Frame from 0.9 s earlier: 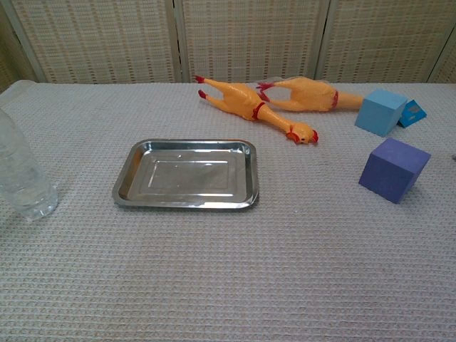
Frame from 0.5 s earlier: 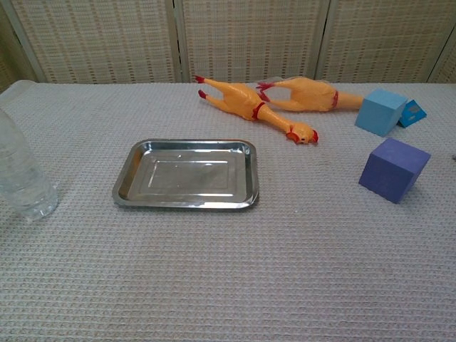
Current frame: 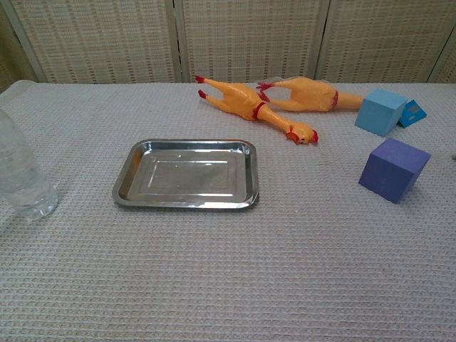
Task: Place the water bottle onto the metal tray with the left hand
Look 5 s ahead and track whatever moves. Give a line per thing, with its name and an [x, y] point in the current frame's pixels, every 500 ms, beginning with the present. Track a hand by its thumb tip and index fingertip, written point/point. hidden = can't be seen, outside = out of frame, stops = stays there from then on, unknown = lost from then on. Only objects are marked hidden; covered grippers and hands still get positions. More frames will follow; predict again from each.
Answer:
clear plastic water bottle: [14, 162] [14, 162] [16, 161] [16, 160] [14, 161] [1, 151] [26, 142] [11, 118] [24, 123] [26, 80] [93, 104]
left robot hand: outside outside [12, 179]/[10, 125] [23, 179]/[19, 131] [21, 173]/[14, 139] outside [31, 153]/[47, 113] outside [26, 135]/[39, 98] [26, 85]/[37, 46] [100, 124]/[108, 90]

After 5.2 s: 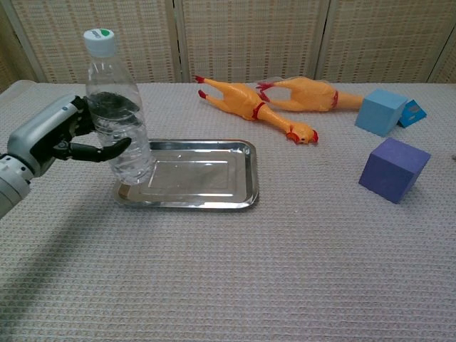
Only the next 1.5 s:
clear plastic water bottle: [119, 114] [177, 133] [171, 128] [165, 130]
left robot hand: [130, 140]/[137, 108] [185, 156]/[190, 125] [175, 161]/[173, 110] [127, 158]/[130, 103]

